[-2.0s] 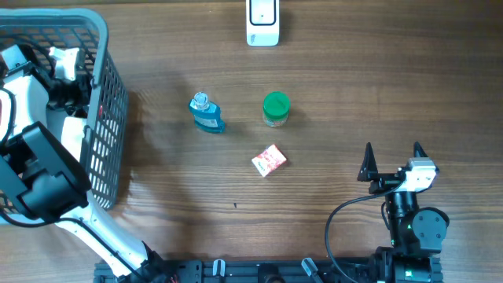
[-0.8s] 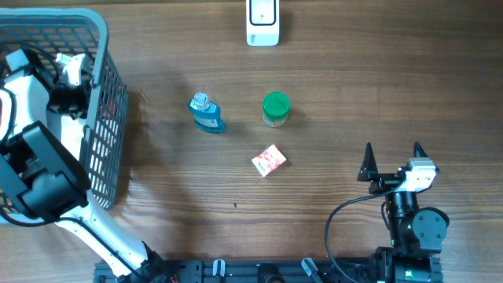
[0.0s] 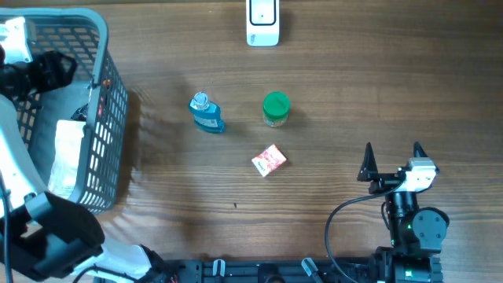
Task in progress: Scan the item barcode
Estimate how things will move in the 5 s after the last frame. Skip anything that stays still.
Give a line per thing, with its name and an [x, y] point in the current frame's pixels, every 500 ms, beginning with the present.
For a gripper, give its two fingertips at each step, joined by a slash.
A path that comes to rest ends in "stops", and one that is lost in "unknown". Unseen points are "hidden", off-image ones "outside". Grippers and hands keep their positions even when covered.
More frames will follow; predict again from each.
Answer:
black and red snack packet: [96, 108] [96, 108] [96, 108] [96, 108] [96, 108] [96, 108] [89, 103] [54, 77] [162, 93] [251, 127] [283, 140]
robot's left gripper: [47, 71]/[77, 64] [67, 94]/[94, 89] [80, 96]/[103, 92] [99, 94]/[115, 92] [102, 96]/[115, 94] [110, 94]/[111, 94] [87, 98]/[87, 98] [32, 61]/[33, 61] [173, 66]/[173, 66] [265, 113]/[265, 113] [312, 136]/[312, 136]

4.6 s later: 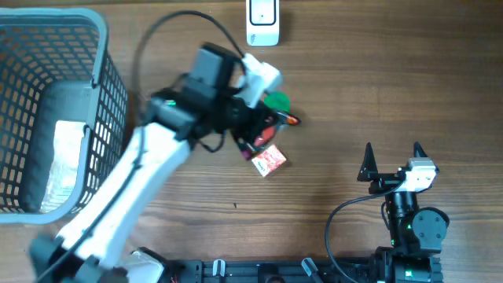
black and red snack packet: [266, 134] [288, 141] [306, 148] stops
robot's left gripper: [276, 118]/[276, 118] [318, 141]/[318, 141] [313, 134]/[318, 138] [309, 99]/[337, 122] [24, 90]/[69, 62] [22, 129]/[50, 98] [45, 127]/[84, 114] [61, 146]/[97, 130] [70, 158]/[93, 127] [68, 166]/[94, 137] [54, 145]/[88, 120]

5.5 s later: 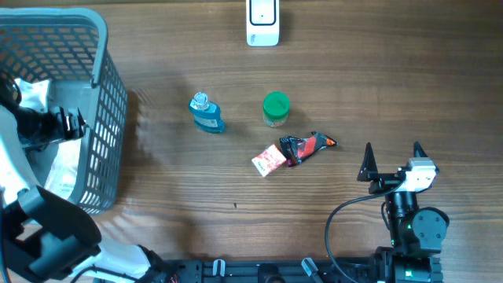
cream and brown food pouch: [67, 166] [67, 166] [67, 166] [67, 166] [67, 166] [67, 166] [67, 166] [67, 166] [48, 146] [29, 126] [29, 102]
robot's left gripper: [48, 141]/[88, 132] [70, 162]/[107, 158] [59, 162]/[98, 161] [50, 157]/[93, 160] [39, 172]/[81, 168] [68, 170]/[87, 166] [33, 183]/[73, 175] [48, 190]/[59, 187] [61, 183]/[69, 180] [38, 148]/[46, 143] [28, 146]/[37, 140]

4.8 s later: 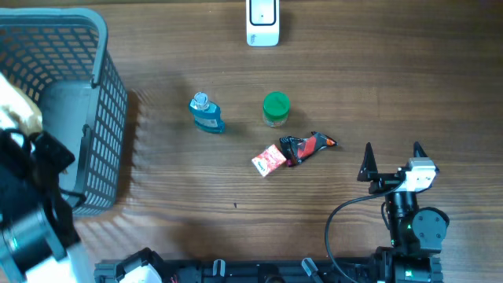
cream and brown food pouch: [17, 114] [47, 84] [77, 55] [177, 32] [273, 76] [302, 101] [304, 97] [295, 116] [278, 142] [274, 148] [276, 154]
robot's left gripper: [26, 145]/[35, 138] [58, 133]/[67, 129] [86, 85]/[96, 83] [155, 33]/[167, 34] [249, 100]/[257, 104] [304, 146]/[309, 150] [306, 128]/[309, 127] [295, 146]/[299, 147] [276, 168]/[280, 168] [273, 177]/[276, 177] [273, 178]/[277, 178]

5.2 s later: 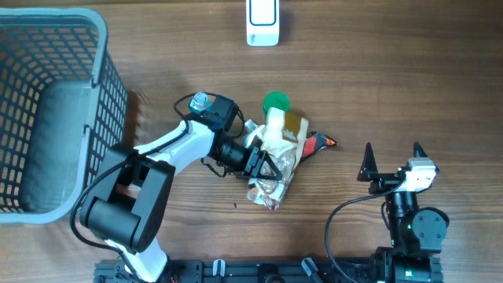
cream and brown food pouch: [277, 159] [299, 184] [303, 189] [303, 189] [303, 189] [303, 189] [302, 189] [296, 188] [294, 188] [283, 181] [272, 177]
small pink and white packet: hidden [269, 159] [269, 159] [269, 159] [269, 159] [269, 159] [268, 158] [266, 157] [265, 156] [256, 152] [248, 148]
robot's left gripper: [270, 178]/[280, 178] [265, 178]/[284, 178] [258, 150]/[289, 166] [172, 108]/[209, 103] [174, 119]/[210, 114] [174, 120]/[210, 115] [174, 122]/[210, 117] [174, 124]/[210, 118] [174, 133]/[210, 127] stops
robot's right gripper: [369, 144]/[414, 143] [370, 144]/[413, 144] [375, 154]/[412, 157] [359, 179]/[385, 189] [337, 190]/[350, 215] [331, 176]/[346, 206] [306, 188]/[331, 215] [304, 172]/[326, 199] [296, 173]/[315, 200] [290, 173]/[309, 193] [295, 180]/[301, 183]

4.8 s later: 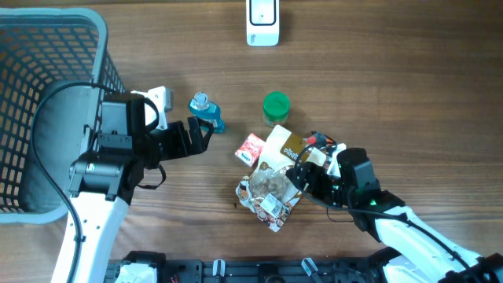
cream and brown food pouch: [276, 177] [267, 176] [262, 179] [259, 183] [255, 184] [251, 184] [248, 184] [248, 184] [248, 184] [254, 181] [259, 178]
robot's left gripper: [174, 134]/[210, 127] [174, 134]/[210, 127] [174, 134]/[210, 127] [174, 136]/[210, 129] [174, 136]/[210, 129] [174, 139]/[210, 132] [197, 167]/[232, 165] [211, 210]/[240, 199] [223, 213]/[245, 194] [239, 201]/[243, 196] [241, 197]/[241, 197]
robot's right gripper: [288, 174]/[306, 184] [297, 179]/[297, 179] [289, 178]/[290, 179] [283, 182]/[306, 192] [267, 170]/[284, 176] [275, 189]/[275, 189] [272, 185]/[272, 185] [273, 185]/[273, 185] [273, 186]/[273, 186] [273, 186]/[273, 186] [267, 187]/[278, 189]

